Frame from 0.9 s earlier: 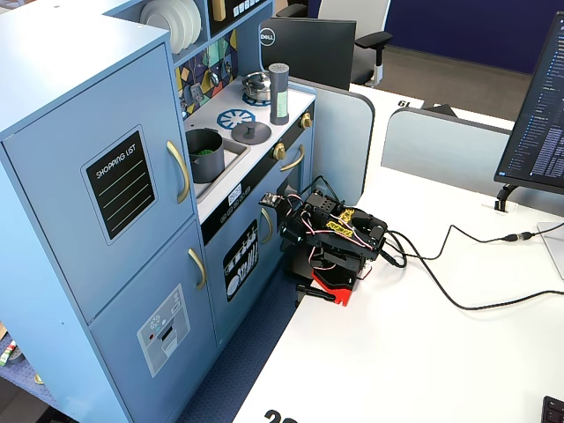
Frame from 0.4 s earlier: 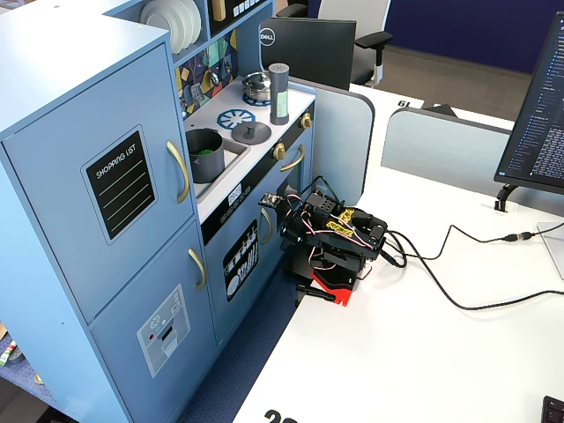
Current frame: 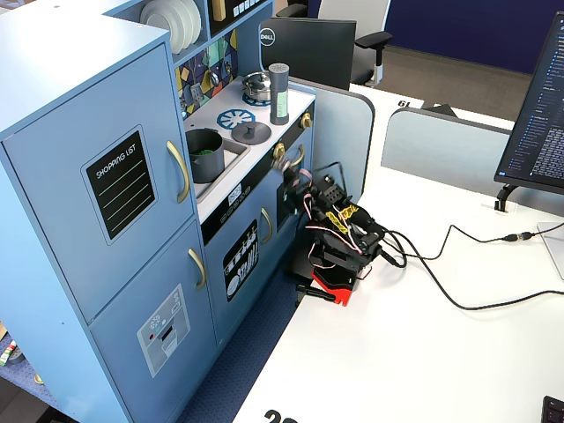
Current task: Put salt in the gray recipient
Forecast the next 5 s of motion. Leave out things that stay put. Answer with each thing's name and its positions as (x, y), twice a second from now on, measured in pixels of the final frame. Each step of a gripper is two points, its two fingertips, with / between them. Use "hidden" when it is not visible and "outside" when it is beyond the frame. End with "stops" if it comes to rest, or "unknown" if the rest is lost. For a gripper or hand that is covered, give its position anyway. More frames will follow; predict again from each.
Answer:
gray salt shaker: (279, 94) (279, 94) (279, 94) (279, 94) (277, 93) (264, 81) (219, 104) (201, 117) (198, 121) (195, 125) (192, 125)
black robot gripper: (284, 208)/(288, 207) (272, 141)/(286, 141) (261, 103)/(286, 100) (258, 99)/(285, 93) (261, 92)/(283, 90) (248, 73)/(271, 77) (211, 91)/(217, 115) (191, 99)/(190, 129) (187, 103)/(189, 132) (183, 107)/(187, 136) (181, 108)/(184, 137)

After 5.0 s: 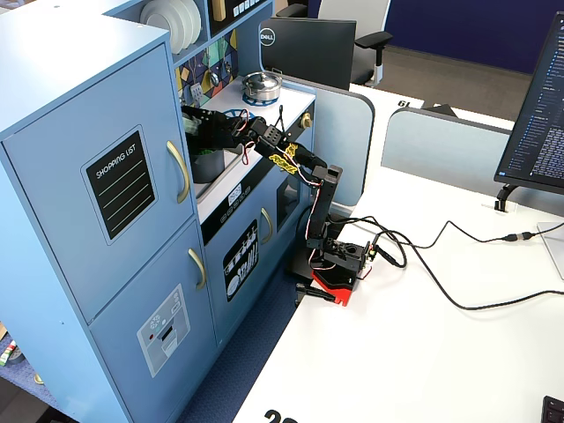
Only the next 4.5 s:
gray salt shaker: (192, 125) (241, 84) (265, 72) (271, 79) (278, 87) (278, 92) stops
black robot gripper: (181, 108)/(184, 137) (227, 75)/(244, 86) (250, 67)/(272, 69) (257, 75)/(278, 76) (265, 84)/(284, 82) (263, 91)/(284, 89) (261, 99)/(284, 95) (272, 130)/(287, 127) (278, 204)/(286, 202) (281, 249)/(285, 248)

